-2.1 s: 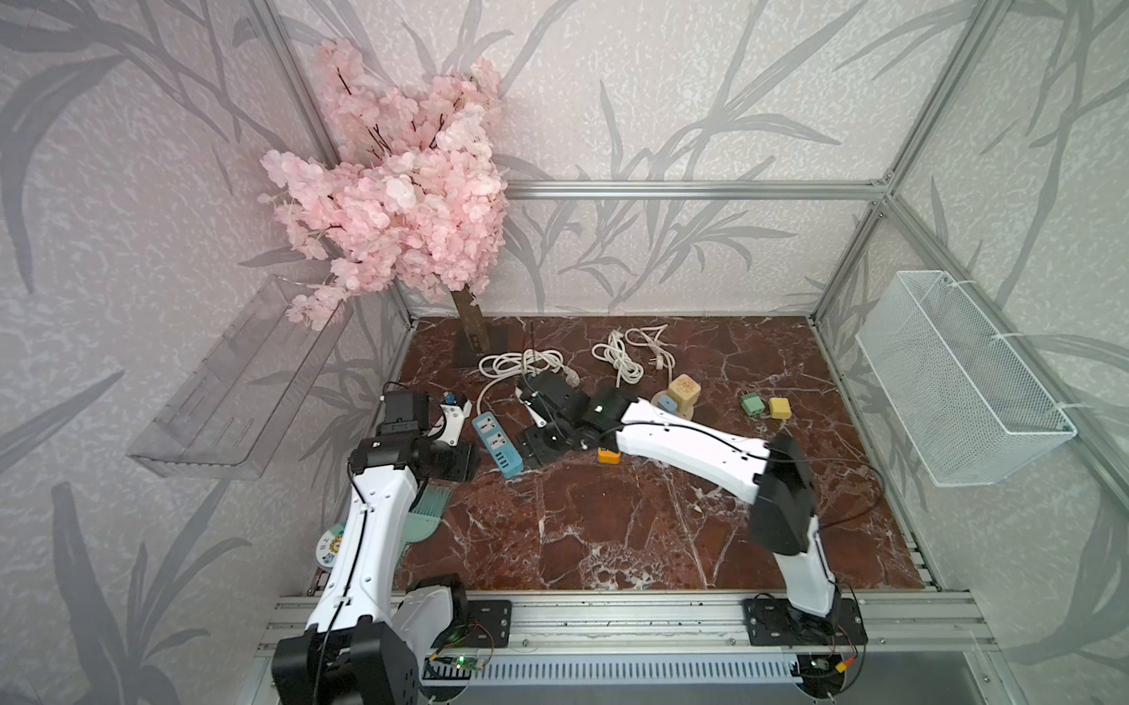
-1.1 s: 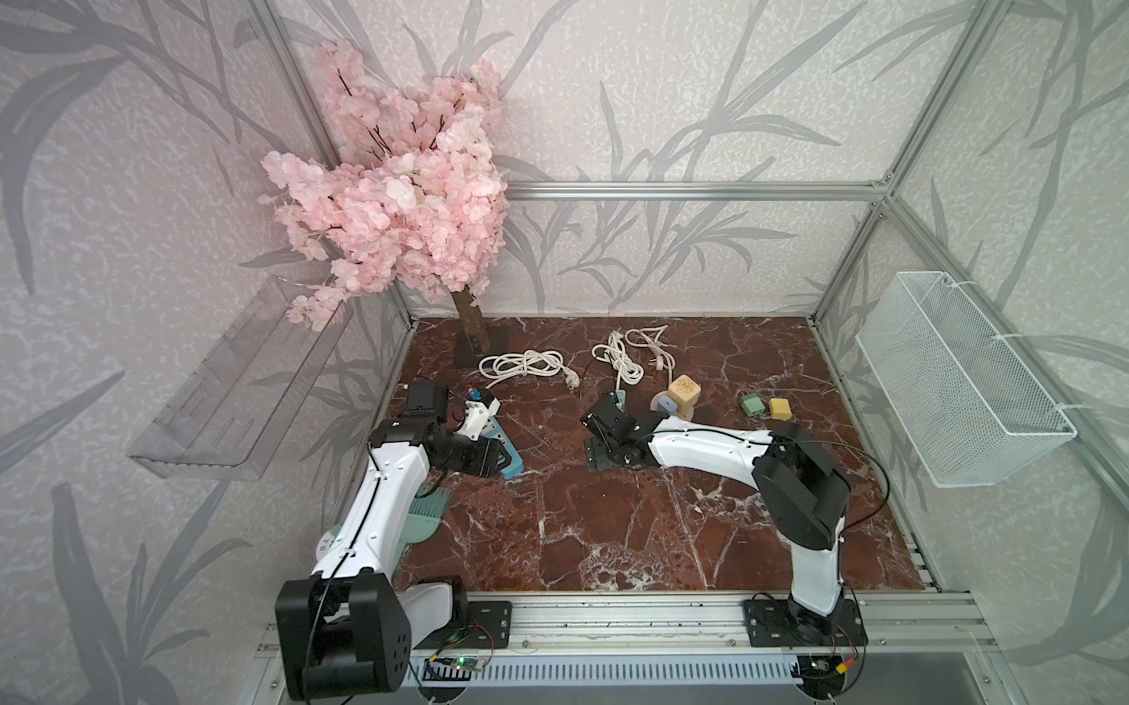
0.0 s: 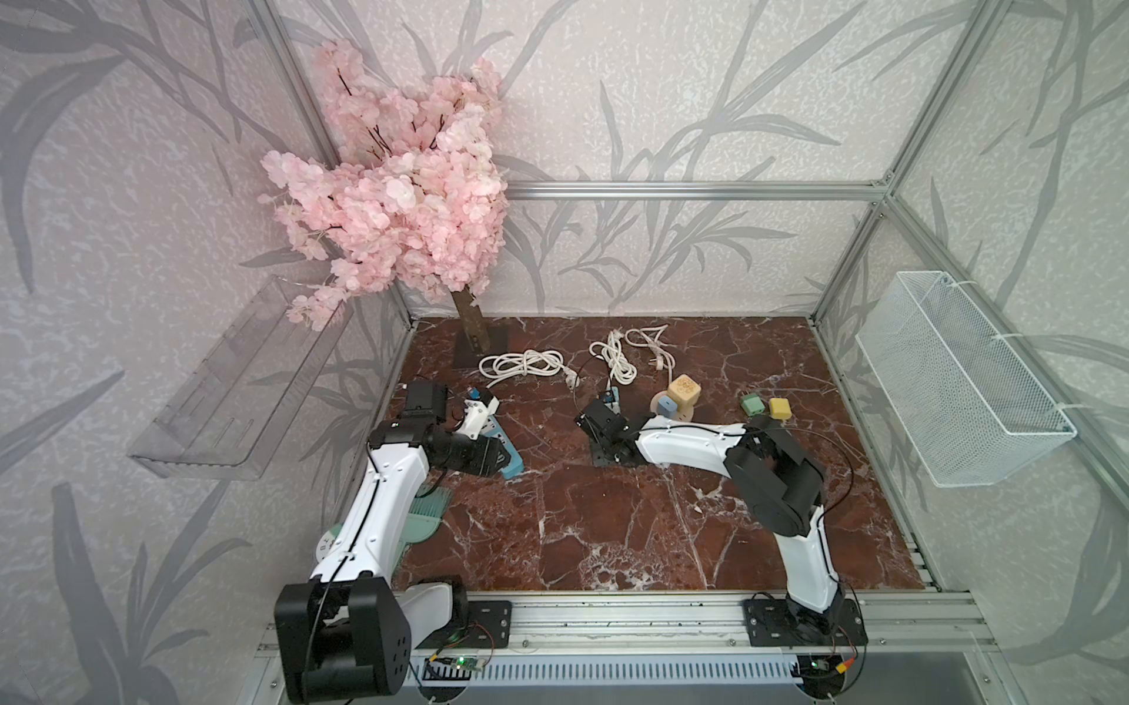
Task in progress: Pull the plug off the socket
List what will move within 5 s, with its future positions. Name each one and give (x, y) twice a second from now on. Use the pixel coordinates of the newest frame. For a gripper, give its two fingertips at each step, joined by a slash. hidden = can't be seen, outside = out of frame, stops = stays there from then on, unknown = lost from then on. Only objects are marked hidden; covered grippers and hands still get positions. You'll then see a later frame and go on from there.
orange power strip: hidden (600, 442) (598, 468) stops
teal plug adapter: (610, 398) hidden hidden (596, 439) (596, 439) (596, 439) (596, 439) hidden hidden hidden hidden
robot's left gripper: (491, 453)/(511, 458) (492, 455)/(512, 460) (519, 454)/(534, 459) (569, 443)/(569, 443) (588, 458)/(588, 458) (590, 449)/(590, 449) stops
robot's right gripper: (600, 448)/(621, 445) (601, 467)/(622, 459) (596, 503)/(621, 488) (606, 490)/(638, 471) (634, 471)/(669, 456) (632, 474)/(667, 459) (597, 468)/(631, 449) (585, 475)/(619, 453) stops

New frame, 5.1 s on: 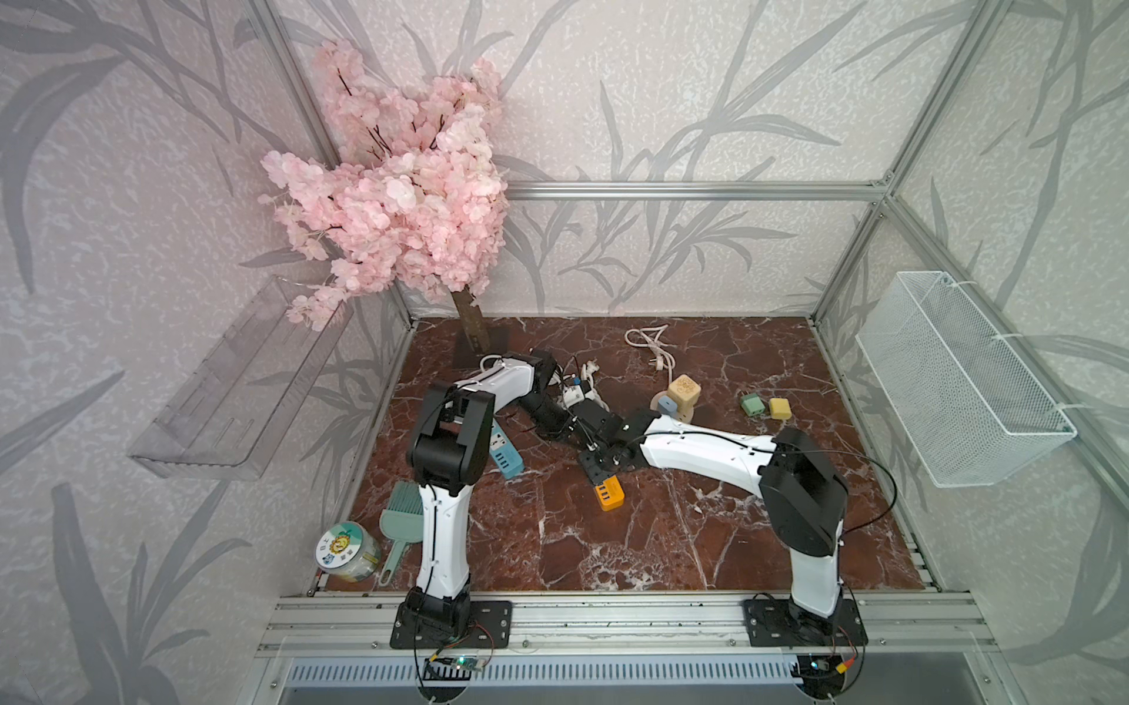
white plug adapter: hidden hidden hidden hidden hidden (769, 449) (791, 454) (795, 445) stops
robot's right gripper: (587, 470)/(610, 457) (588, 470)/(609, 457) (587, 464)/(609, 451) (588, 451)/(611, 439) (668, 435)/(693, 430) (757, 446)/(784, 446) (782, 452)/(809, 451) (783, 439)/(809, 437) (777, 437)/(809, 436) (779, 427)/(816, 427) (724, 411)/(760, 410)

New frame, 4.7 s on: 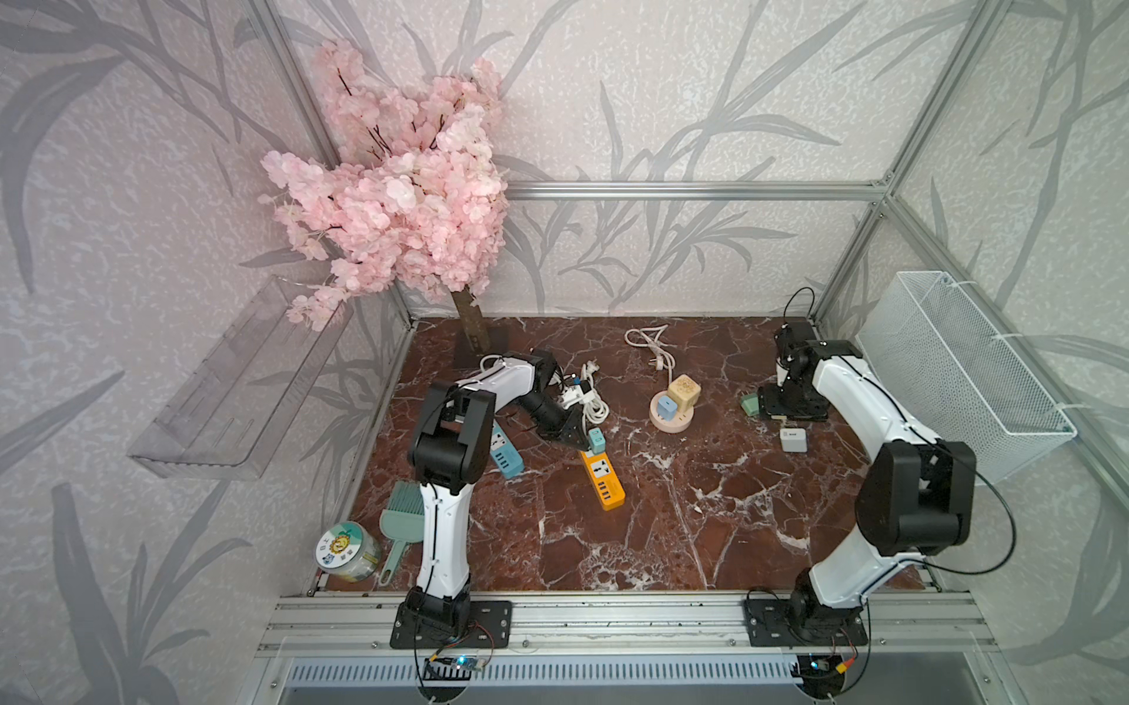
robot's right gripper: (765, 418)/(802, 419) (758, 422)/(792, 428) (779, 433)/(818, 441) (775, 443)/(814, 449) (783, 436)/(808, 439) (785, 432)/(811, 432) (779, 454)/(804, 452) (769, 439)/(804, 436) (711, 400)/(743, 400) (605, 460)/(629, 447) (589, 451)/(612, 440)

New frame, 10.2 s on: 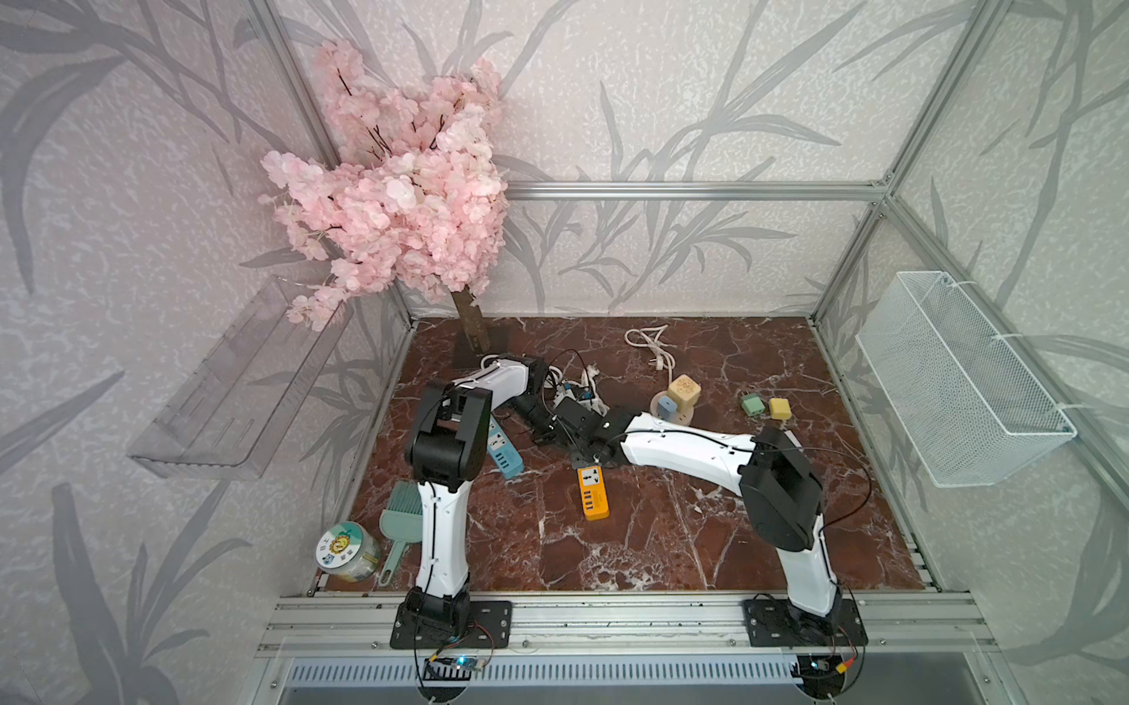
teal plug adapter: hidden hidden hidden (732, 455) (751, 447) stops
robot's left gripper: (584, 452)/(584, 452) (583, 452)/(583, 452) (586, 448)/(586, 448) (567, 438)/(575, 443) (542, 474)/(554, 480) stops
robot's right gripper: (584, 448)/(597, 446) (577, 445)/(590, 441) (643, 419)/(657, 418) (730, 450)/(741, 456) (753, 439)/(761, 449) (751, 426)/(761, 439) (760, 432)/(780, 457) (701, 409)/(734, 424) (672, 384)/(705, 401) stops

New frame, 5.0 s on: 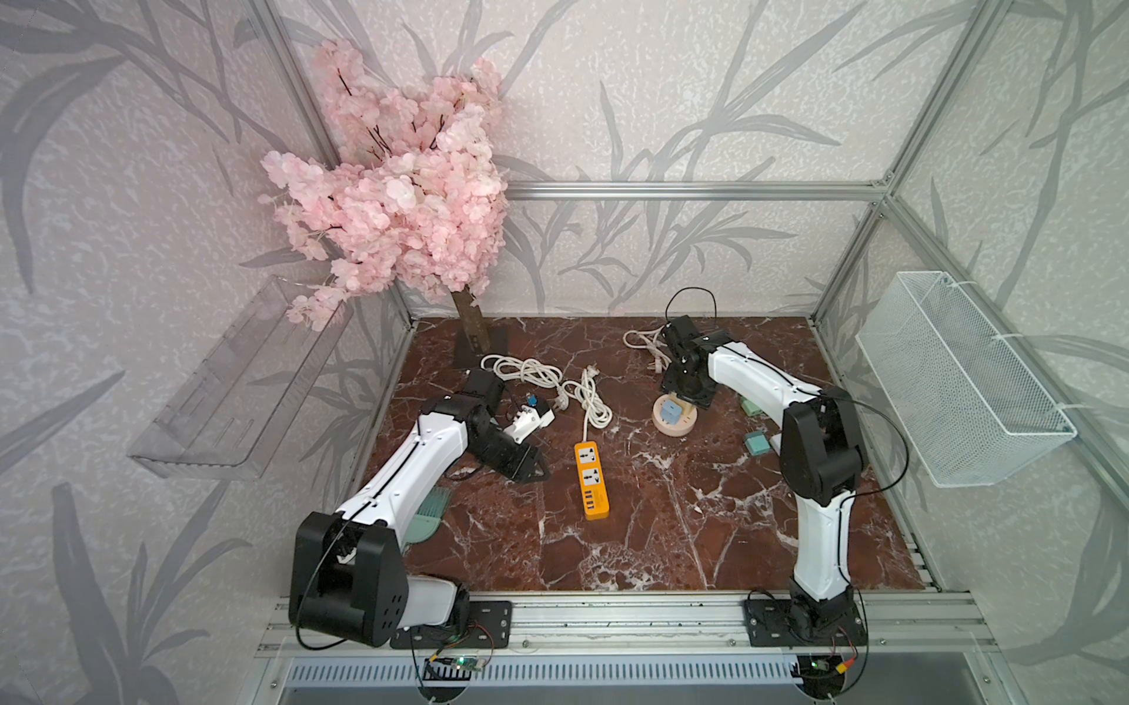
round beige socket with plugs: (674, 412) (669, 446) (661, 469) stops
robot's left gripper: (539, 469)/(550, 475) (539, 469)/(550, 476) (540, 465)/(552, 471) (583, 421)/(590, 425) (637, 449)/(637, 449) (649, 459)/(649, 459) stops
robot's right gripper: (671, 391)/(697, 402) (659, 426)/(688, 430) (650, 452)/(683, 450) (663, 441)/(703, 439) (669, 460)/(704, 461) (666, 463)/(700, 468) (653, 466)/(687, 469) (650, 463)/(683, 469) (647, 467)/(679, 474) stops

